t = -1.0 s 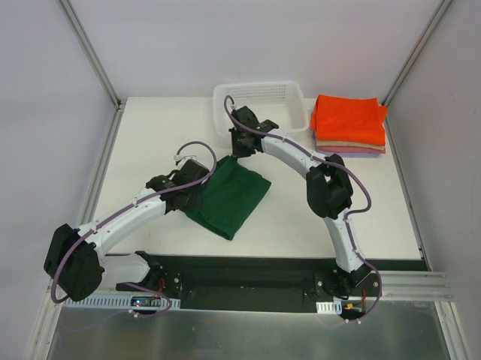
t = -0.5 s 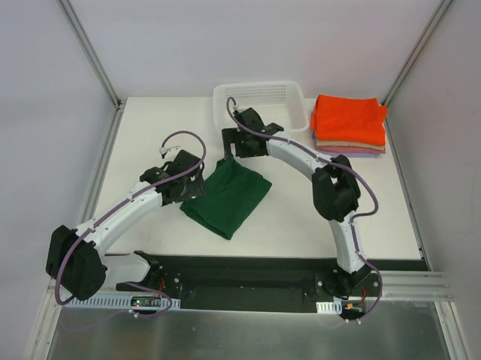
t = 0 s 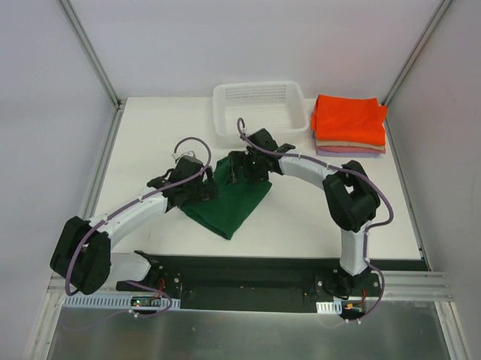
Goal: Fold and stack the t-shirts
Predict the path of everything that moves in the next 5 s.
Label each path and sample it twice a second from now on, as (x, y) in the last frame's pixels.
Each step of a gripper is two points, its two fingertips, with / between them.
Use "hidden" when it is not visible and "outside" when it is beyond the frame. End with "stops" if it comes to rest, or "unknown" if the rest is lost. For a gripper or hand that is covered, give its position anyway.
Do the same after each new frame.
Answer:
dark green t-shirt: (227, 197) (237, 217) (238, 218) (239, 215) (239, 214) (239, 214) (236, 214) (258, 193) (300, 153) (323, 119) (335, 92)
robot's left gripper: (194, 200)/(217, 193) (194, 194)/(217, 190) (202, 191)/(223, 188) (204, 201)/(226, 197) (196, 190)/(218, 186) (176, 198)/(200, 191) (173, 198)/(197, 191) (166, 200)/(190, 191) (157, 197)/(181, 187) (151, 195)/(176, 184) (148, 192)/(173, 181)
robot's right gripper: (228, 182)/(248, 181) (241, 221)/(261, 222) (243, 193)/(265, 191) (242, 183)/(263, 183) (260, 172)/(283, 171) (257, 208)/(279, 205) (255, 210)/(262, 208) (275, 185)/(275, 185) (308, 141)/(308, 141) (329, 105)/(330, 105) (338, 81)/(339, 80)

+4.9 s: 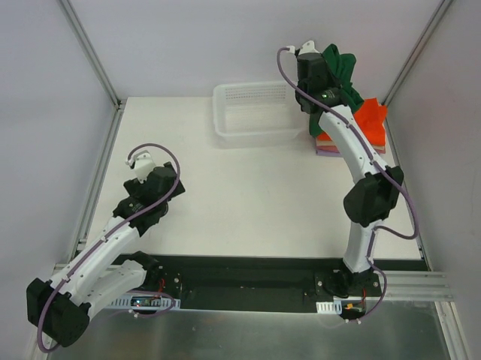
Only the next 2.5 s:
dark green t-shirt: (334, 91) (335, 102) (349, 106) (350, 115) stops
robot's left gripper: (148, 193)/(173, 182) (149, 189)/(175, 179) (153, 185)/(178, 175) (155, 183)/(180, 173) (158, 191)/(183, 181) (160, 199)/(184, 190)
robot's right gripper: (338, 82)/(338, 81) (350, 90)/(350, 90) (374, 99)/(375, 98) (368, 108)/(394, 106) (350, 141)/(376, 149) (343, 179)/(365, 190)

